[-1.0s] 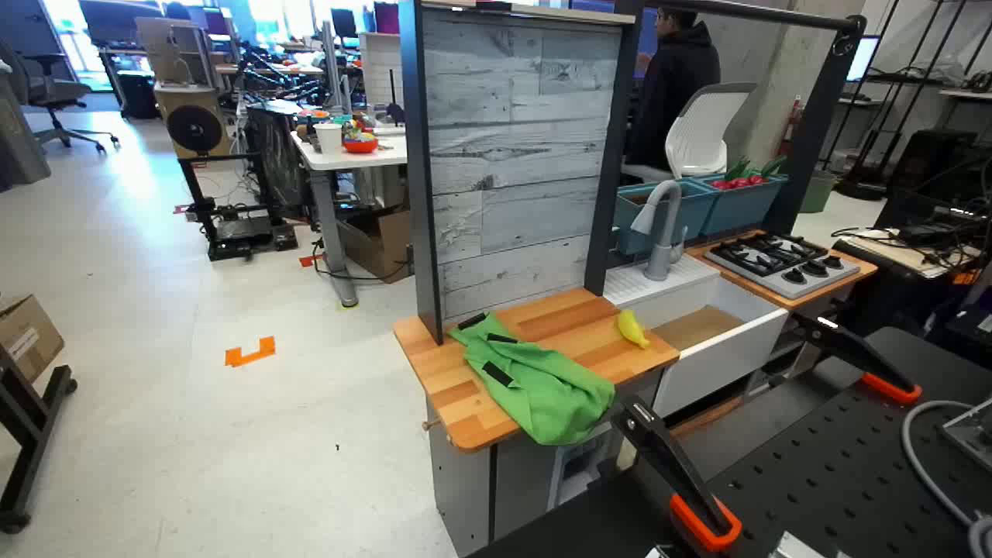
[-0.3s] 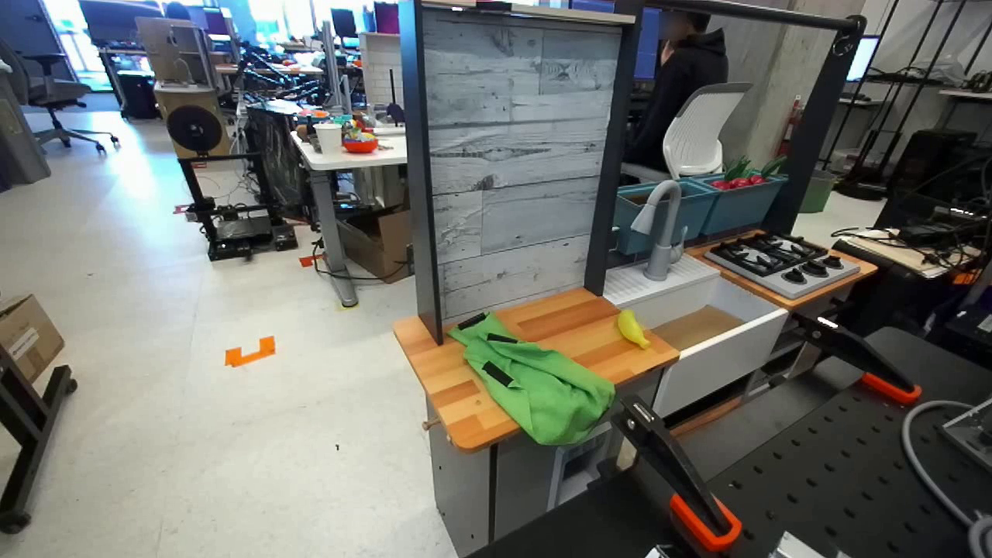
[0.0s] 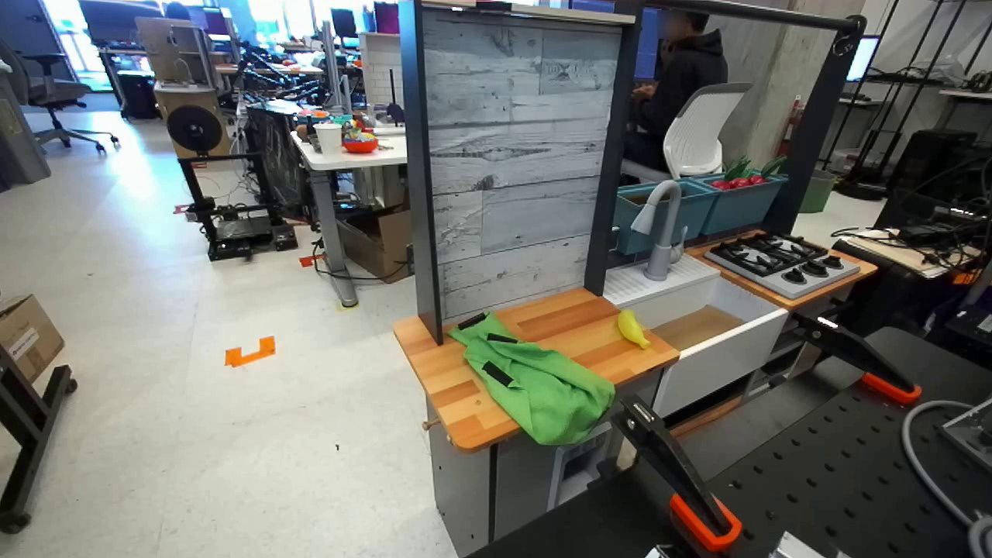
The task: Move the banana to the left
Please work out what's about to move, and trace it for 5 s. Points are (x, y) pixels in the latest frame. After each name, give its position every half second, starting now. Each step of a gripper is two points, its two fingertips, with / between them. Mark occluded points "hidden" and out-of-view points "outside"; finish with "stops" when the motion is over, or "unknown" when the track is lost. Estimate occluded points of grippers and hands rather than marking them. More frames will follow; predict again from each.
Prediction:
yellow toy banana: (631, 329) (631, 329) (631, 329) (631, 329) (631, 329) (631, 329) (631, 329) (631, 329) (636, 322) (633, 318) (623, 298)
gripper: outside outside (747, 51)/(692, 42) (724, 149)/(673, 150) (713, 209)/(666, 214) (699, 265)/(654, 271) (671, 301)/(626, 306) (653, 323)/(617, 328) (638, 322)/(624, 324) (630, 318)/(619, 319) (620, 298)/(608, 300)

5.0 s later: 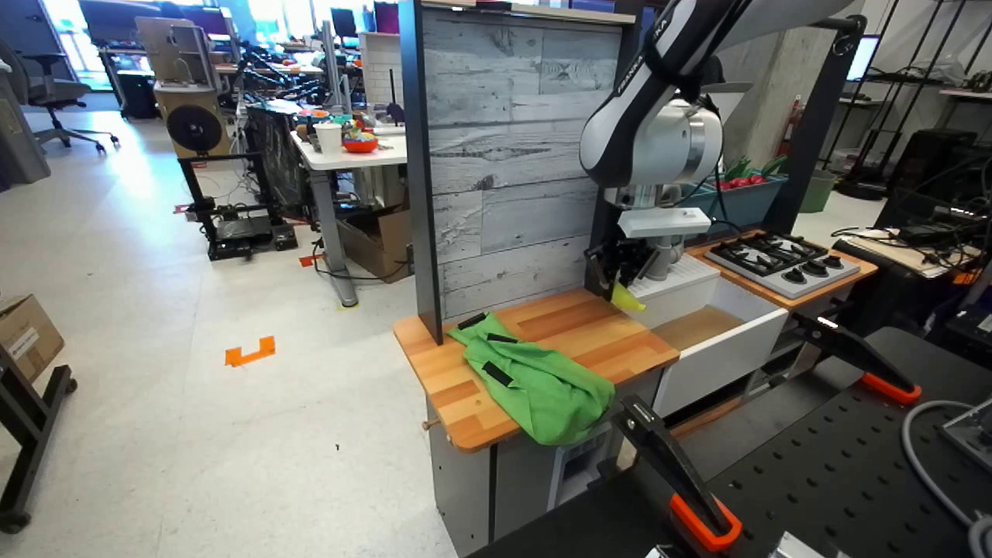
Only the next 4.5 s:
yellow toy banana: (623, 298) (619, 284) (595, 283) (571, 286) (556, 292) (555, 306) (556, 320) (555, 329) stops
gripper: (620, 298)/(608, 300) (613, 284)/(602, 286) (589, 281)/(578, 285) (563, 286)/(551, 290) (546, 292)/(535, 297) (550, 308)/(539, 312) (551, 321)/(540, 326) (551, 329)/(538, 334) (562, 320)/(527, 335) (565, 317)/(524, 334)

